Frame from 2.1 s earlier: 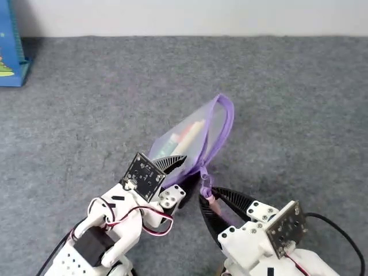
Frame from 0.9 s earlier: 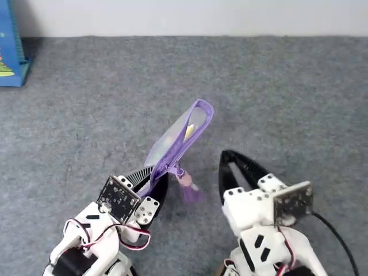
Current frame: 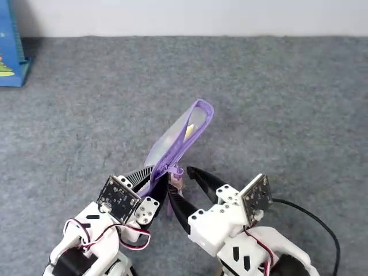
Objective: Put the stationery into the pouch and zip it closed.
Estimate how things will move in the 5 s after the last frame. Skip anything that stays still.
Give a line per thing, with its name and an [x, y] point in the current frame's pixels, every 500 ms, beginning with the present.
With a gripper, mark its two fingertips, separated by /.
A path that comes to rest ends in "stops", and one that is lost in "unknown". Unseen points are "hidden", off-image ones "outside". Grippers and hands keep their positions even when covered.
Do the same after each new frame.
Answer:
purple mesh zipper pouch: [174, 147] [174, 147] [175, 147] [175, 146] [175, 144] [177, 144] [179, 152] [190, 156] [194, 158] [188, 151] [171, 143]
yellow pen: [175, 147] [175, 147] [175, 147] [175, 146] [175, 145] [175, 147] [177, 154] hidden hidden [183, 155] [176, 153]
orange-capped marker: [167, 150] [167, 150] [168, 151] [168, 150] [168, 150] [168, 151] [171, 158] hidden hidden hidden [177, 158]
green and white glue stick: [161, 150] [161, 150] [161, 151] [161, 151] [161, 151] [162, 152] [164, 160] hidden hidden [187, 161] [182, 159]
left gripper: [160, 166]/[167, 169] [160, 166]/[168, 169] [164, 166]/[171, 170] [163, 163]/[171, 167] [163, 160]/[170, 164] [163, 159]/[170, 164] [172, 166]/[178, 170] [174, 168]/[180, 174] [175, 169]/[181, 175] [151, 157]/[172, 165] [122, 145]/[155, 151]
right gripper: [168, 184]/[187, 167] [179, 162]/[186, 156] [194, 160]/[200, 157] [194, 162]/[200, 159] [194, 164]/[200, 160] [200, 141]/[206, 137] [217, 114]/[225, 111] [252, 103]/[260, 101] [267, 98]/[275, 98] [251, 119]/[272, 115] [238, 145]/[287, 141]

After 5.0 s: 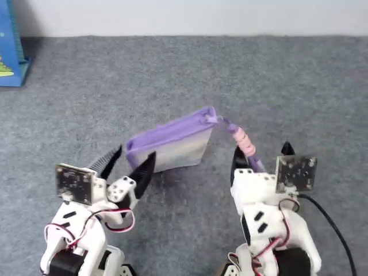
purple mesh zipper pouch: [171, 143] [164, 126] [151, 113] stops
yellow pen: [176, 153] [168, 140] [141, 109] [136, 110] stops
white pen: [176, 155] [170, 143] [148, 117] [145, 116] stops
orange-capped marker: [177, 158] [171, 148] [153, 124] [149, 123] stops
green and white glue stick: [182, 159] [179, 152] [164, 131] stops
white eraser with barcode: hidden [160, 160] [150, 140] stops
left gripper: [122, 145]/[155, 151] [98, 134]/[131, 132] [103, 148]/[134, 145] [106, 156]/[108, 156] [113, 175]/[116, 175] [114, 187]/[117, 187] stops
right gripper: [238, 145]/[287, 141] [242, 158]/[268, 156] [237, 168]/[241, 168] [240, 174]/[243, 173] [239, 181]/[242, 180] [238, 200]/[242, 199] stops

